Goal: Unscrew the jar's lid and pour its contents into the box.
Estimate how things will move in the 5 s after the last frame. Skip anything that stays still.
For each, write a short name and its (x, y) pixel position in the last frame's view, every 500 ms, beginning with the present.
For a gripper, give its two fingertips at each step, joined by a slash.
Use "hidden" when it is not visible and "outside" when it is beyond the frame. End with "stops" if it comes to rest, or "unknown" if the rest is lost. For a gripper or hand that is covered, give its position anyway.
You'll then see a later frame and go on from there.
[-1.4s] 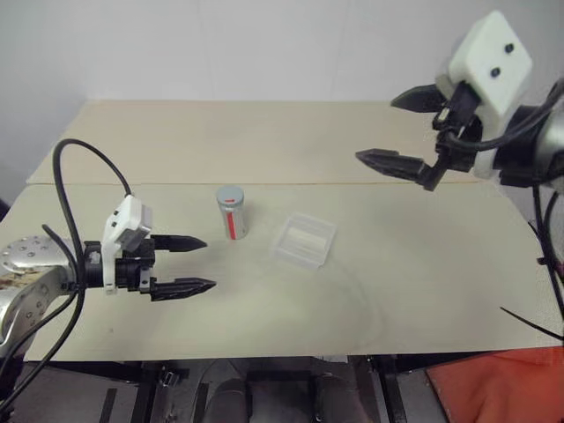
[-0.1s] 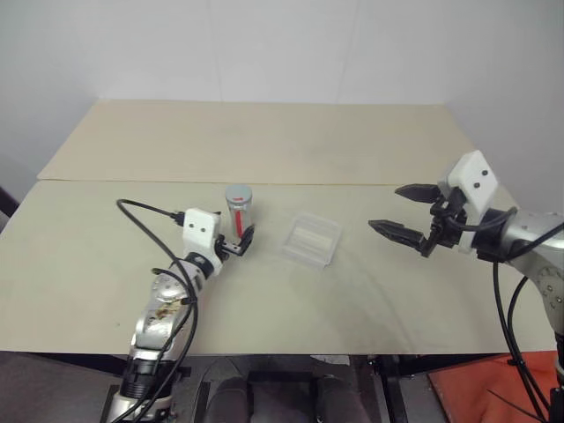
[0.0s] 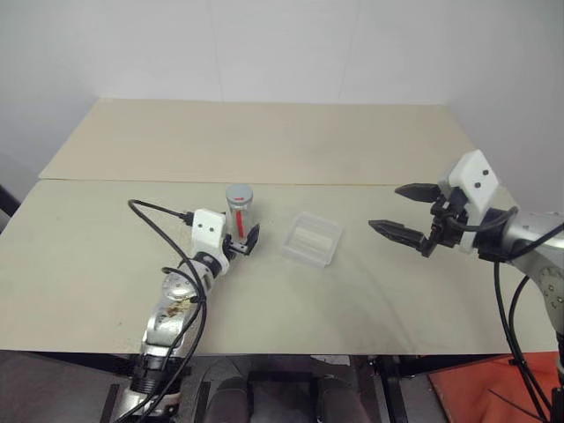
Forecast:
silver jar with red stripe: (241, 214) (241, 214) (241, 213) (237, 211) (256, 216) (263, 217) (262, 219) (259, 222) (256, 221) stops
grey lid with red mark: (239, 194) (239, 193) (239, 193) (234, 188) (252, 189) (260, 190) (259, 192) (257, 196) (253, 197) (254, 192) (254, 192)
left gripper: (259, 224)/(224, 212) (256, 216)/(227, 207) (253, 208)/(230, 201) (253, 208)/(238, 197) (272, 220)/(263, 201) (278, 222)/(271, 201) (277, 225)/(270, 203) (275, 229)/(269, 206) (271, 230)/(266, 206) (272, 223)/(266, 203) (272, 223)/(266, 203)
right gripper: (368, 222)/(394, 190) (366, 228)/(388, 194) (363, 233)/(383, 197) (332, 227)/(348, 188) (266, 204)/(283, 166) (246, 201)/(266, 168) (247, 206)/(258, 174) (250, 213)/(249, 181) (249, 215)/(239, 183) (254, 202)/(263, 161) (242, 192)/(264, 158)

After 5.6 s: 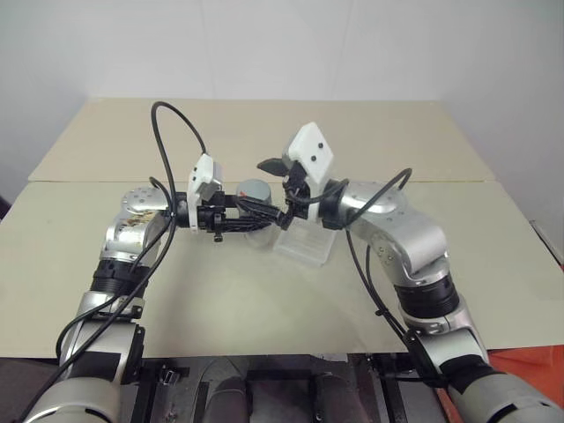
right gripper: (233, 198)/(256, 166) (241, 203)/(263, 171) (284, 189)/(307, 162) (250, 208)/(270, 172) (229, 198)/(252, 167) (269, 192)/(292, 163) (279, 204)/(299, 172) (232, 194)/(256, 160) (226, 196)/(249, 164) (267, 195)/(291, 166) (282, 198)/(304, 169)

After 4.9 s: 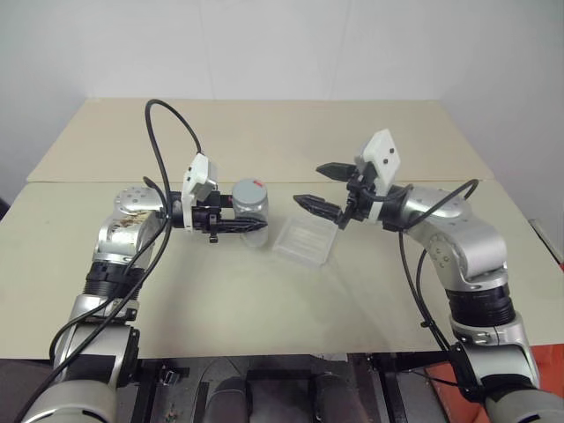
silver jar with red stripe: (252, 217) (259, 218) (257, 218) (257, 218) (257, 218) (259, 219) (261, 219) (260, 221) (259, 226) (257, 232) (259, 220)
grey lid with red mark: (249, 191) (257, 193) (256, 192) (255, 193) (255, 193) (257, 193) (258, 193) (260, 189) (267, 169) (275, 149) (365, 206)
left gripper: (268, 224)/(262, 202) (275, 224)/(269, 203) (273, 224)/(268, 203) (272, 225)/(267, 203) (272, 225)/(266, 204) (274, 226)/(268, 204) (276, 226)/(270, 204) (275, 228)/(269, 205) (274, 234)/(268, 213) (272, 240)/(267, 220) (274, 228)/(269, 207)
right gripper: (293, 197)/(316, 169) (240, 205)/(260, 168) (228, 200)/(251, 167) (252, 199)/(275, 167) (276, 198)/(298, 167) (268, 209)/(286, 172) (245, 205)/(264, 168) (243, 201)/(262, 167) (252, 180)/(269, 150) (260, 160)/(277, 133) (350, 210)/(370, 196)

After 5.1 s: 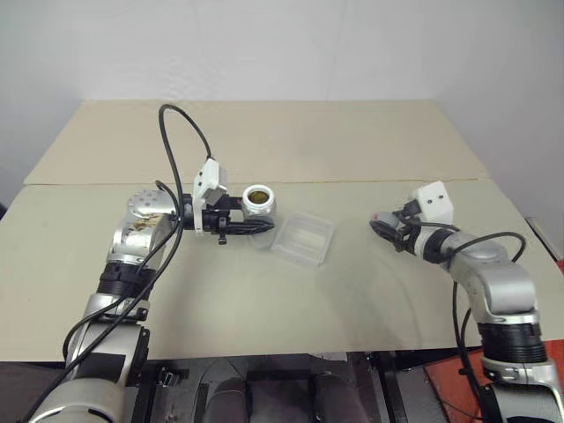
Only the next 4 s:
silver jar with red stripe: (259, 218) (263, 211) (295, 163) (323, 172) (314, 183) (289, 164) (258, 178) (247, 199) (245, 200)
grey lid with red mark: (384, 221) (381, 236) stops
left gripper: (275, 225)/(270, 204) (279, 219)/(272, 197) (305, 167)/(310, 150) (342, 172)/(335, 174) (332, 181)/(325, 184) (304, 160)/(291, 161) (270, 176)/(250, 170) (259, 199)/(234, 189) (257, 207)/(225, 192)
right gripper: (370, 223)/(390, 212) (359, 231)/(387, 215) (357, 240)/(371, 208) (357, 235)/(372, 204) (357, 226)/(374, 197) (355, 227)/(371, 197) (351, 229)/(367, 198) stops

